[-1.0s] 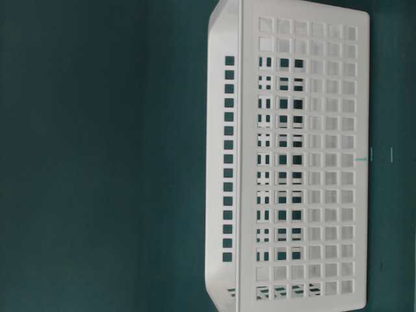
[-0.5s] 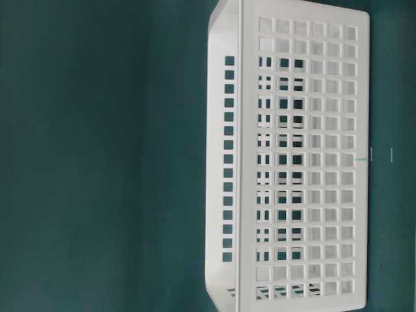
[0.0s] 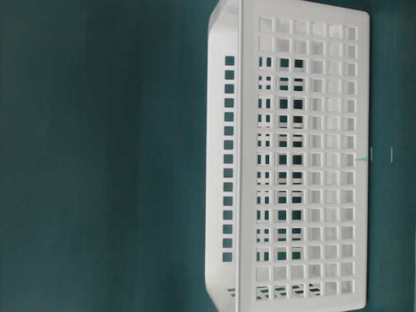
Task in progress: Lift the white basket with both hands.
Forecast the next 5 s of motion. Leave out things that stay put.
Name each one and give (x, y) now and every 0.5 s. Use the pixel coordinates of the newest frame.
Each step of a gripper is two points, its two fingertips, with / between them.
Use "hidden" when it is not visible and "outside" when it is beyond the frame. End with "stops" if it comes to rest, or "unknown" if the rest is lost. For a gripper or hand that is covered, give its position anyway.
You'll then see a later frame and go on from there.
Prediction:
white plastic basket: (288, 157) (288, 157) (288, 157) (288, 157) (288, 157) (288, 157) (288, 157) (287, 160) (286, 162) (287, 160) (302, 159)
right gripper: outside outside outside (186, 30)/(182, 29) (244, 40)/(241, 40) (269, 45)/(265, 45) (276, 46)/(273, 46) (280, 39)/(274, 38) (283, 31)/(275, 31) (282, 21)/(273, 28) (297, 3)/(287, 16)
left gripper: outside outside outside outside (223, 281)/(219, 279) (271, 269)/(268, 269) (274, 271)/(270, 270) (273, 283)/(269, 278) (273, 295)/(267, 286) (273, 301)/(267, 292) (287, 311)/(280, 301)

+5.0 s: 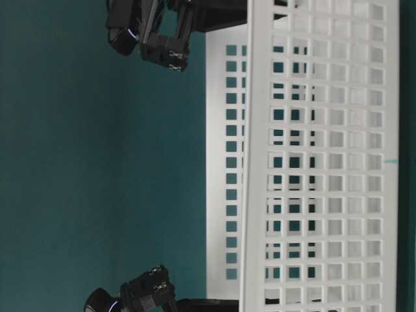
white plastic basket: (302, 159) (317, 159) (327, 159) (331, 160) (334, 160) (338, 159) (342, 159) (342, 159) (346, 155) stops
right gripper: (298, 2)/(287, 15) (314, 1)/(302, 4) (324, 0)/(312, 0) (327, 0)/(315, 0) (329, 0)/(317, 0) (334, 0)/(321, 0) (339, 0)/(326, 0) (339, 0)/(326, 0) (338, 0)/(327, 7) (291, 1)/(277, 6) (173, 14)/(192, 14)
left gripper: (287, 311)/(280, 302) (297, 311)/(289, 309) (303, 311)/(295, 311) (306, 311)/(297, 311) (309, 311)/(300, 311) (313, 311)/(304, 311) (313, 311)/(304, 311) (313, 311)/(304, 311) (306, 311)/(296, 309) outside outside

